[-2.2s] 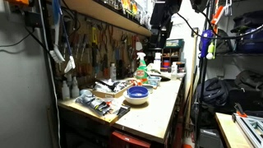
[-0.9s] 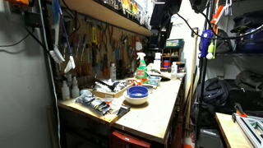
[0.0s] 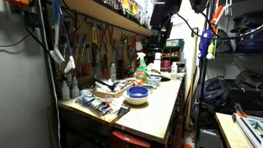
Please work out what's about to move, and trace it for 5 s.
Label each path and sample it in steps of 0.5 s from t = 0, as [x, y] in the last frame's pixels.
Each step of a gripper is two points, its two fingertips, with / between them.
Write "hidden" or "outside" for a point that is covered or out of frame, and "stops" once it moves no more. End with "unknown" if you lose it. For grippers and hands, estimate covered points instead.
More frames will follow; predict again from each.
blue bowl: [138, 92] [138, 92] [138, 92] [138, 92] [138, 92] [138, 92] [138, 92] [138, 92] [137, 92] [137, 92] [133, 90]
gripper: [160, 49]/[154, 45] [160, 49]/[154, 45] [160, 49]/[154, 45] [160, 49]/[153, 45] [155, 63]/[144, 64] [156, 73]/[144, 75] [156, 78]/[143, 79] [149, 88]/[143, 89] [146, 91]/[141, 92] [145, 93]/[144, 93] [142, 89]/[141, 89]

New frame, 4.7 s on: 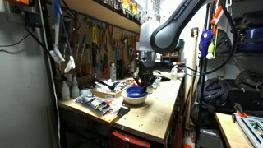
blue bowl: [136, 92] [131, 87] [132, 82] [138, 79] [142, 76] [146, 76] [150, 75] [152, 74] [151, 72] [153, 70] [154, 69]
gripper: [145, 93]/[143, 93] [140, 84]/[139, 84] [141, 80]/[139, 80] [147, 77]/[145, 77] [151, 75]/[150, 75] [162, 72]/[161, 72] [163, 71]/[162, 71] [159, 70]/[158, 70] [158, 69]/[157, 69] [161, 65]/[160, 65] [158, 61]/[157, 62]

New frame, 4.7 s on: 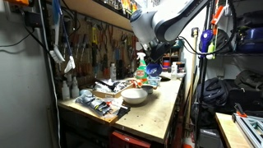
blue bowl: [154, 69] [154, 69] [155, 69] [154, 69] [154, 70] [155, 73] [154, 76] hidden hidden hidden hidden
gripper: [159, 63]/[159, 64] [158, 59]/[158, 60] [158, 61]/[157, 62] [157, 62]/[157, 63] [157, 62]/[156, 63] [157, 65]/[156, 66] [153, 66]/[153, 67] [152, 66]/[152, 67] [151, 64]/[151, 65] [150, 62]/[150, 63] [148, 58]/[149, 59]

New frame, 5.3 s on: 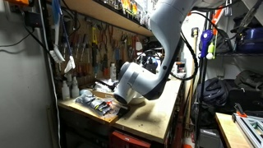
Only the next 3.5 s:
blue bowl: hidden hidden [147, 69] [148, 75] [148, 78] [142, 77] [139, 83] [138, 87]
gripper: [148, 58]/[148, 58] [147, 64]/[147, 65] [147, 61]/[147, 62] [149, 67]/[149, 67] [149, 72]/[149, 73] [146, 71]/[146, 72] [144, 77]/[144, 77] [140, 83]/[139, 84]

